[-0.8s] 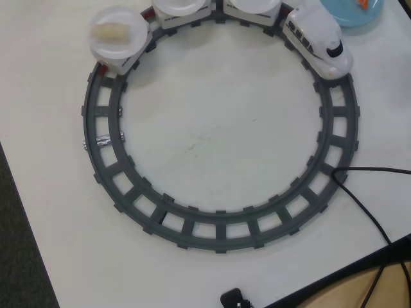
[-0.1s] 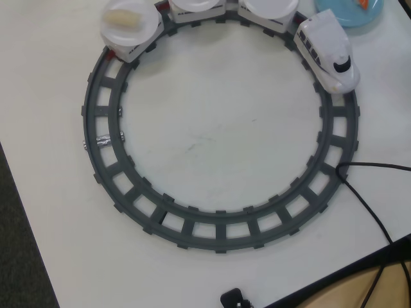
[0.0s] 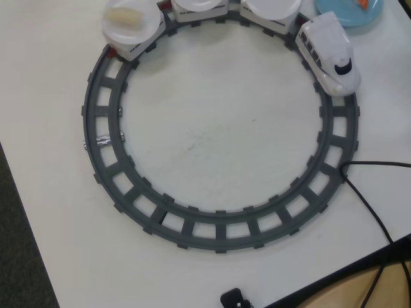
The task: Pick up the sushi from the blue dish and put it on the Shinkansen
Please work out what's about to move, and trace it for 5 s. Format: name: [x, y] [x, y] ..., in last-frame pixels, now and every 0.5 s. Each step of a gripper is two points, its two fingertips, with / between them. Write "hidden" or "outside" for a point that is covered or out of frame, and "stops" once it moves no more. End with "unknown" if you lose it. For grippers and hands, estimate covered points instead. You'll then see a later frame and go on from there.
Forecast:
orange salmon sushi: [362, 1] [362, 1] [362, 1] [364, 1] [368, 0] hidden [357, 46] [346, 61] [351, 67] [355, 73] [358, 83]
white toy Shinkansen locomotive: [329, 55] [333, 65] [337, 76] [341, 88] [344, 100] [345, 111] [345, 123] [343, 134] [340, 145] [337, 156] [332, 166]
train car with white plate: [271, 8] [281, 12] [292, 16] [302, 22] [311, 29] [319, 36] [326, 45] [333, 55] [338, 64] [343, 74] [347, 85]
train car with white plate: [199, 1] [210, 0] [222, 0] [233, 1] [245, 2] [256, 4] [267, 7] [278, 11] [287, 15] [297, 19] [306, 25]
train car with white plate: [134, 27] [142, 21] [152, 16] [162, 11] [174, 7] [185, 4] [196, 2] [207, 1] [217, 1] [228, 0] [239, 1]
pale yellow sushi: [124, 17] [133, 9] [143, 3] [156, 0] [166, 0] hidden hidden hidden hidden hidden hidden
white robot gripper: outside outside outside outside outside outside [340, 43]/[361, 46] [330, 61]/[351, 62] [335, 68]/[355, 68] [339, 74]/[360, 74] outside

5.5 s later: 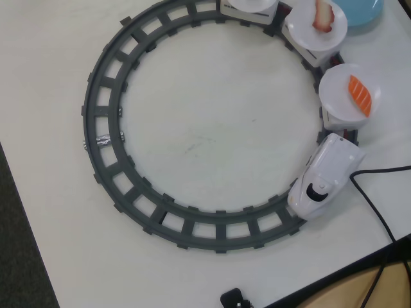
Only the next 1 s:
orange salmon sushi: [360, 96] [360, 109] [359, 122]
white toy Shinkansen locomotive: [326, 176] [317, 186] [309, 195]
train car with white plate: [349, 96] [350, 108] [350, 120]
train car with white plate: [315, 32] [322, 41] [329, 49]
train car with white plate: [250, 3] [261, 5] [273, 8]
red and white octopus sushi: [324, 16] [331, 26] [339, 36]

